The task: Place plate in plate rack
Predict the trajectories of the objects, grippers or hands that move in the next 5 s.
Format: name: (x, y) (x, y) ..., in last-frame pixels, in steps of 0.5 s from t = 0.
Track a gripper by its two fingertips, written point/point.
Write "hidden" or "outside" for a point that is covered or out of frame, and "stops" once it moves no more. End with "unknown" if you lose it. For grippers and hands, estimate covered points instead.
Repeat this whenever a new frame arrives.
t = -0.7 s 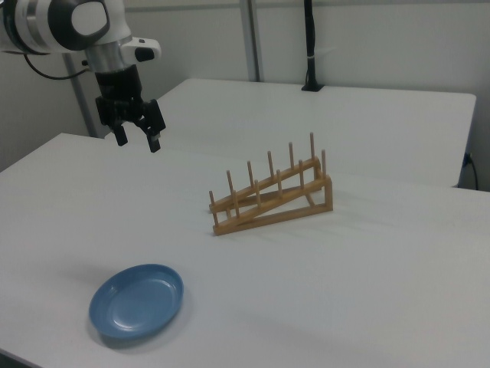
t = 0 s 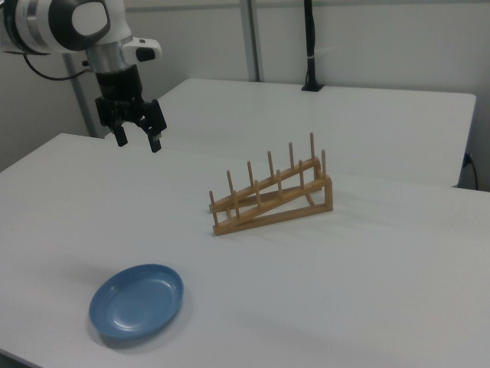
blue plate: (136, 302) (136, 302) (136, 302) (136, 302) (136, 302) (138, 295) (140, 287) (144, 267) (154, 193) (204, 141) (249, 115)
gripper: (156, 151)/(125, 145) (186, 170)/(143, 173) (207, 232)/(165, 240) (197, 265)/(172, 270) (194, 283)/(172, 287) (185, 291)/(180, 291) (184, 289)/(182, 289) (187, 254)/(186, 255) (193, 178)/(192, 179) (227, 123)/(226, 123) (271, 98)/(270, 98)

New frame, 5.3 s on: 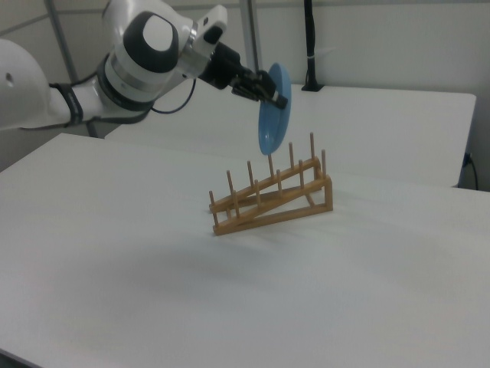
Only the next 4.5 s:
blue plate: (275, 109) (279, 117) (284, 124) (288, 132) (287, 145) (287, 154) stops
gripper: (285, 104)/(284, 104) (290, 120)/(289, 120) (298, 114)/(297, 114) (301, 127)/(300, 127) (303, 125)/(299, 127) (304, 116)/(292, 119) (273, 116)/(261, 112) (205, 150)/(183, 146) (173, 142)/(139, 134) (169, 147)/(135, 138)

